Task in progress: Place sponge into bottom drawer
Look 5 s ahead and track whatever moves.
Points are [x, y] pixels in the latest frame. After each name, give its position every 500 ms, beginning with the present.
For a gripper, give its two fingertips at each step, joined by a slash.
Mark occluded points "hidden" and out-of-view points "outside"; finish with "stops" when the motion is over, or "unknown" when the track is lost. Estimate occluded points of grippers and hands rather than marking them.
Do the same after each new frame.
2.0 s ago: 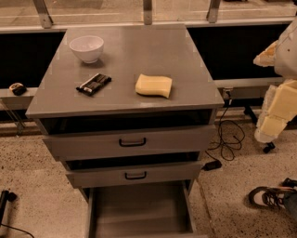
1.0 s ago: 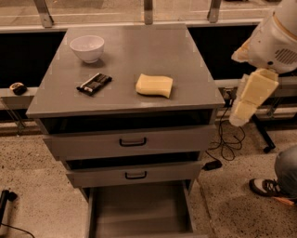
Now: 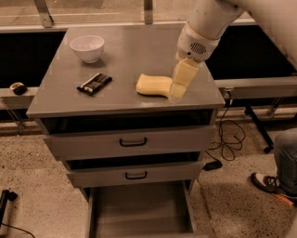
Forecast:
yellow sponge: [154, 86] [154, 86] [153, 88] [151, 92] [149, 94] [151, 94] [154, 89] [160, 88] [166, 99] [162, 119] [161, 126]
robot gripper with yellow fingers: [176, 57]/[173, 100] [165, 63]/[161, 101] [158, 72]/[155, 100] [154, 82]/[152, 97] [152, 87]/[151, 96] [154, 88]/[152, 96] [155, 84]/[154, 92] [160, 82]/[160, 91] [165, 93]/[166, 101] [161, 114]/[162, 122] [160, 122]/[161, 130]

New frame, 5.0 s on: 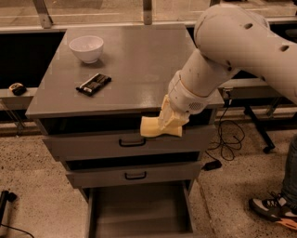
yellow sponge: [161, 126] [161, 150] [161, 159] [152, 172] [142, 190] [147, 193] [147, 194] [153, 196] [152, 198] [151, 204] [151, 206]
robot gripper with yellow fingers: [160, 122]/[161, 130] [160, 147]/[162, 155] [160, 156]/[161, 164] [151, 170]/[152, 177] [141, 189]/[142, 195] [146, 193]/[147, 200] [146, 195]/[147, 201] [153, 198]/[154, 204] [153, 201]/[154, 207] [152, 207]/[153, 212] [152, 209]/[153, 214]

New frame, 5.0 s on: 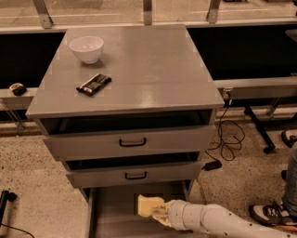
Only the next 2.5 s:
yellow sponge: [151, 206] [157, 211] [162, 215] [157, 222] [160, 223] [166, 223]
robot gripper with yellow fingers: [152, 209]/[153, 214] [158, 213]/[158, 219] [163, 217]/[163, 222] [158, 223]/[158, 228] [155, 220]/[159, 234] [155, 215]/[163, 236]

